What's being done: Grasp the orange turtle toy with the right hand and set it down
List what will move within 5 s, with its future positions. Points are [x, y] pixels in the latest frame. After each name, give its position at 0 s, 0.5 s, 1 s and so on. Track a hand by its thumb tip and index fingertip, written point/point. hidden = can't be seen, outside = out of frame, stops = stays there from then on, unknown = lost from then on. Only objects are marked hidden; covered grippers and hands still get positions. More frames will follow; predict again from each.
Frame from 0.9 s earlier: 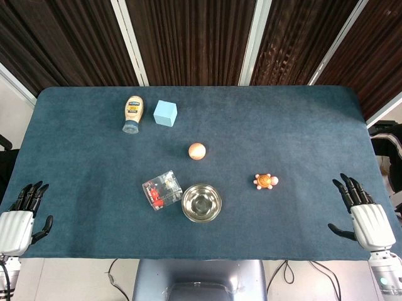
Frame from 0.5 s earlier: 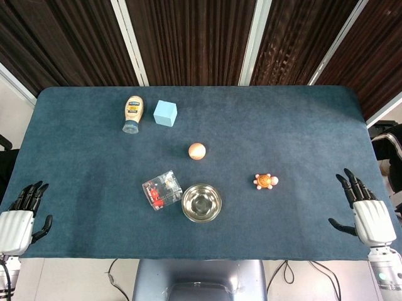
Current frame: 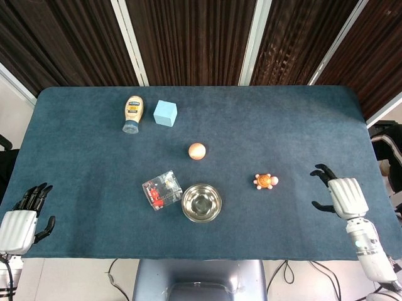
orange turtle toy: [265, 181] [265, 181] [265, 181] [264, 181] [264, 182] [264, 182] [266, 179] [266, 182] [266, 180] [267, 184] [269, 193]
right robot hand: [312, 203]/[310, 174] [288, 194]/[287, 173] [273, 192]/[272, 173] [265, 189]/[265, 175] [264, 187]/[265, 179] [265, 187]/[265, 177] [269, 186]/[264, 167] [267, 188]/[264, 167] [266, 182]/[265, 174] [268, 186]/[266, 178] [275, 205]/[269, 166]

